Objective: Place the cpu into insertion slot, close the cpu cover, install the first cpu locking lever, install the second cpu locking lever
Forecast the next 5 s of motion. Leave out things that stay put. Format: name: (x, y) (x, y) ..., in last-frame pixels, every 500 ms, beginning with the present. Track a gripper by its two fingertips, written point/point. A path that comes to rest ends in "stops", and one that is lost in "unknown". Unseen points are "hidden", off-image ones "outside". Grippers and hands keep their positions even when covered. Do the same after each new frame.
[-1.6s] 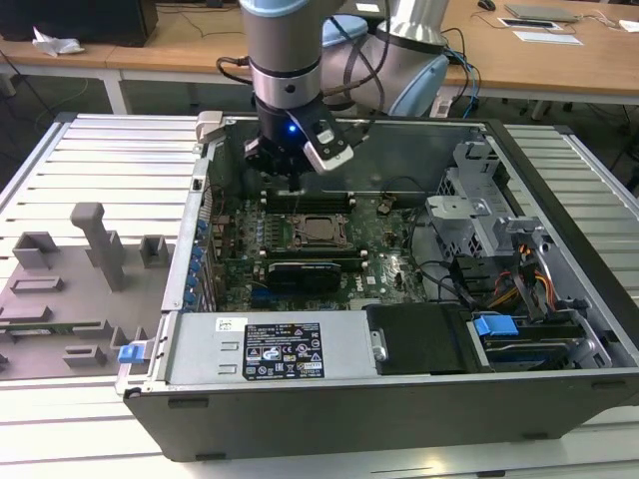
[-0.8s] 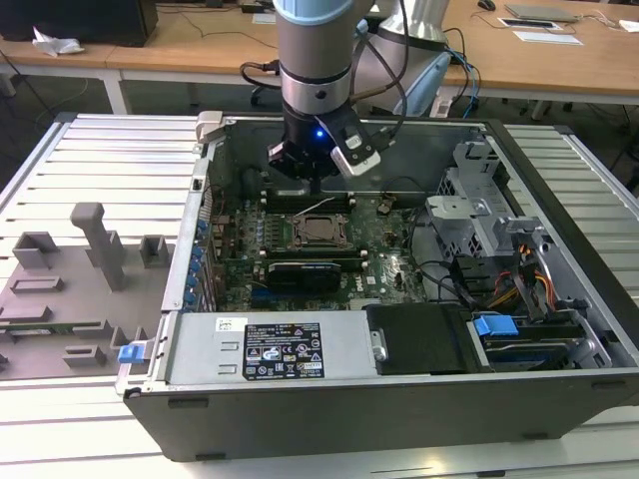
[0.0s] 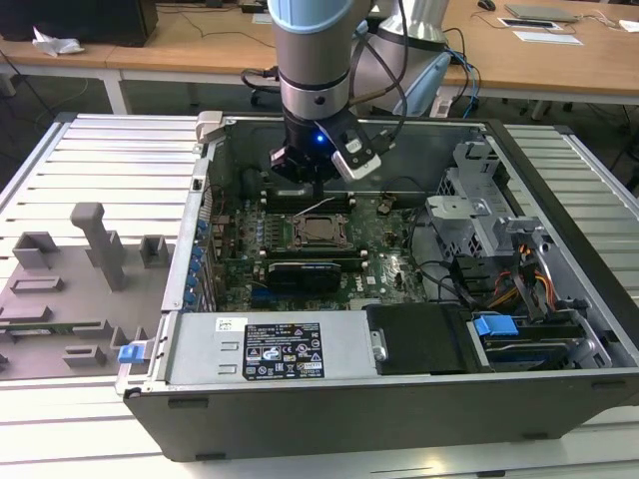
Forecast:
gripper: (318, 194)/(318, 194) (318, 195)/(318, 195) (320, 198)/(320, 198) (320, 200)/(320, 200) (321, 203)/(321, 203) (327, 204)/(326, 204) (332, 204)/(332, 204) (332, 203)/(332, 203) (329, 203)/(329, 203) (329, 207)/(329, 207) (329, 208)/(329, 208)

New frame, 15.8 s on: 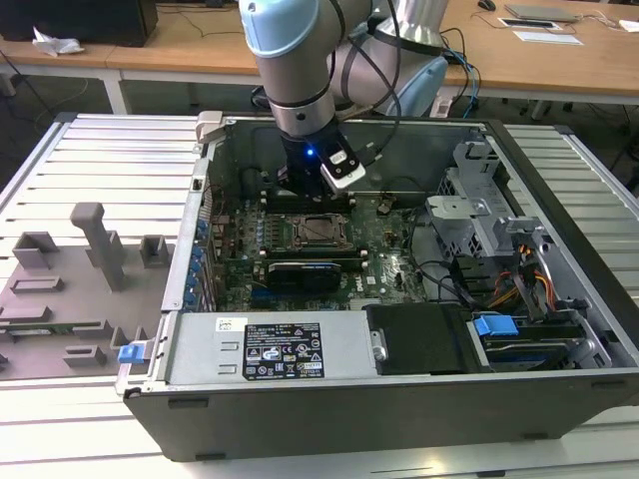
gripper: (329, 209)/(329, 209) (330, 213)/(329, 213) (329, 215)/(329, 215) (329, 215)/(329, 215) (328, 218)/(328, 218) (322, 224)/(322, 224) (322, 227)/(321, 227) (322, 229)/(322, 229) (323, 223)/(322, 223) stops

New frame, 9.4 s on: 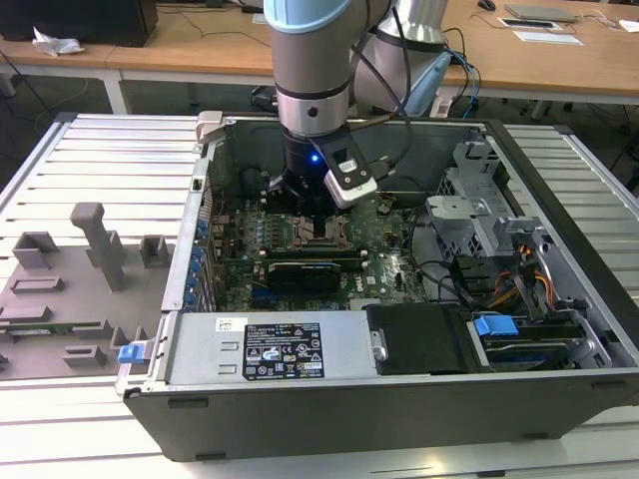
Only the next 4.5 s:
gripper: (321, 233)/(320, 233) (320, 234)/(319, 234) (319, 235)/(319, 235) (315, 238)/(314, 238) (311, 242)/(311, 242) (309, 245)/(309, 245) (307, 247)/(307, 247) (303, 248)/(303, 248) stops

